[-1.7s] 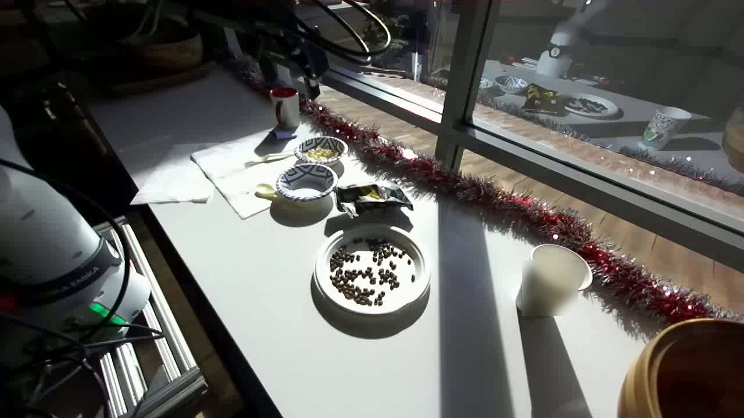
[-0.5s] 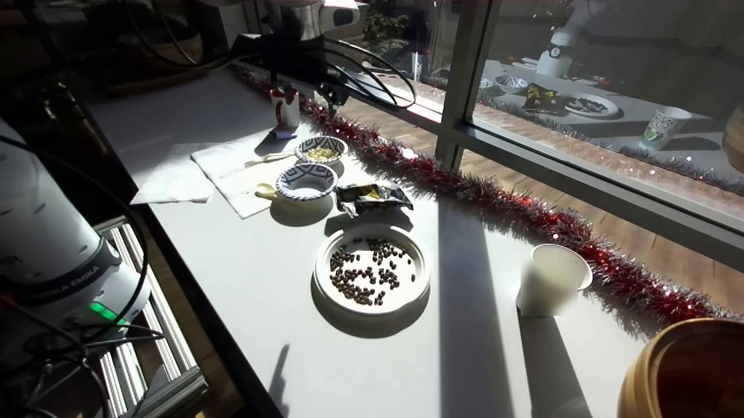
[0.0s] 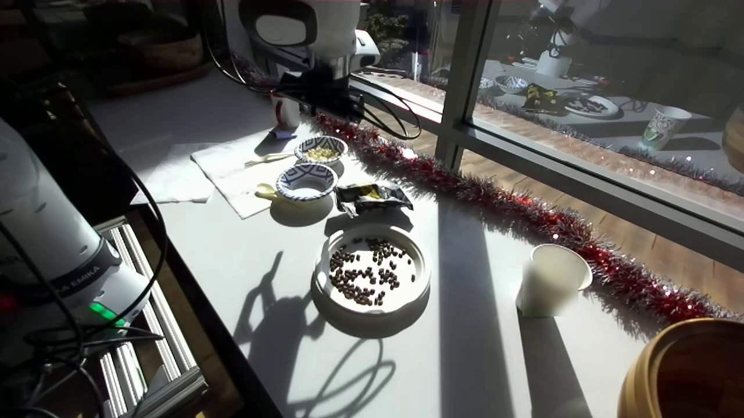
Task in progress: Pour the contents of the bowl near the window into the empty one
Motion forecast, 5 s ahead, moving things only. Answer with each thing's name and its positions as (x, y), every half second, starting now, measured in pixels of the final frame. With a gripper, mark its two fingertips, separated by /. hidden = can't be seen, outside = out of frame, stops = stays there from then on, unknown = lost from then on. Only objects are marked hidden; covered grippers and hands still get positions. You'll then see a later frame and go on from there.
patterned paper bowl: (321, 152) (321, 152) (321, 152) (321, 152) (318, 152) (314, 149) (311, 141) (307, 134) (305, 145) (313, 163) (320, 171)
pale yellow snack pieces: (321, 154) (321, 154) (321, 154) (321, 154) (318, 154) (314, 151) (311, 143) (308, 137) (306, 147) (314, 165) (320, 173)
gripper: (347, 129)/(314, 116) (359, 151)/(330, 137) (355, 157)/(328, 141) (351, 159)/(331, 145) (342, 160)/(327, 147) (333, 156)/(329, 152) (333, 150)/(333, 150) (333, 138)/(332, 138) (331, 139)/(330, 138) (340, 152)/(339, 151) (347, 155)/(346, 154)

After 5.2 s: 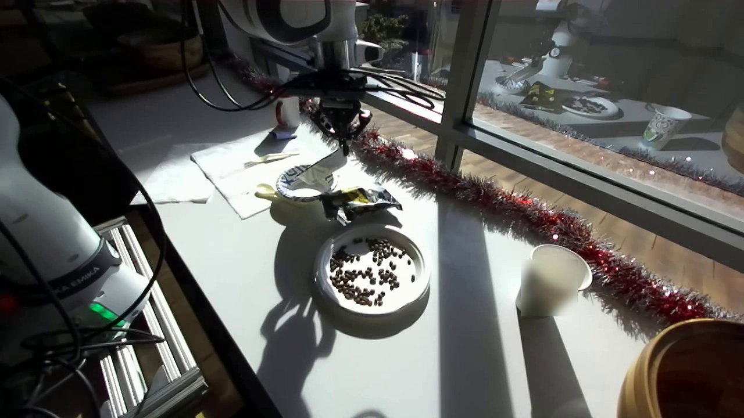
patterned paper bowl: (320, 171) (322, 166) (316, 165) (316, 155) (313, 150) (314, 143) (315, 140) (315, 142) (317, 142) (318, 130) (332, 122)
pale yellow snack pieces: (320, 173) (322, 170) (315, 171) (310, 177) (309, 187) stops
gripper: (346, 154)/(345, 154) (346, 151)/(345, 151) (337, 148)/(336, 148) (334, 133)/(333, 134) (327, 127)/(327, 128) (322, 117)/(322, 118) (322, 111)/(321, 112) (322, 115)/(322, 115) (323, 113)/(322, 114) (326, 104)/(325, 104) (341, 96)/(340, 97)

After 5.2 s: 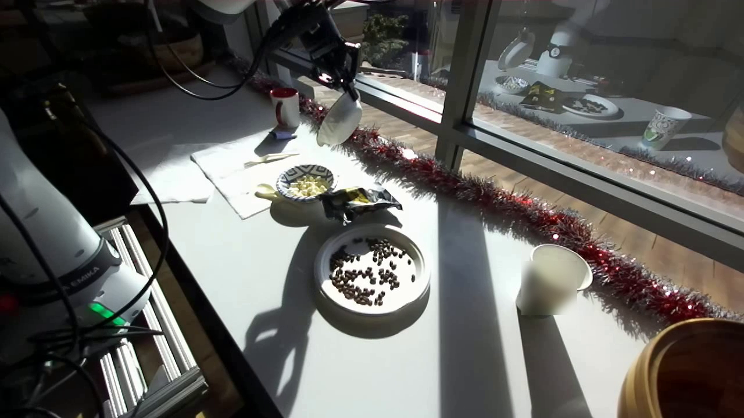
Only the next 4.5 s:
patterned paper bowl: (339, 120) (336, 127) (325, 112) (324, 104) (324, 121) (328, 132) (327, 143) stops
gripper: (355, 98)/(354, 99) (357, 113)/(356, 113) (348, 100)/(347, 100) (350, 105)/(349, 105) (345, 130)/(345, 130) (349, 143)/(348, 142) (344, 152)/(342, 150) (346, 149)/(329, 139) (345, 107)/(313, 103) (315, 95)/(292, 93)

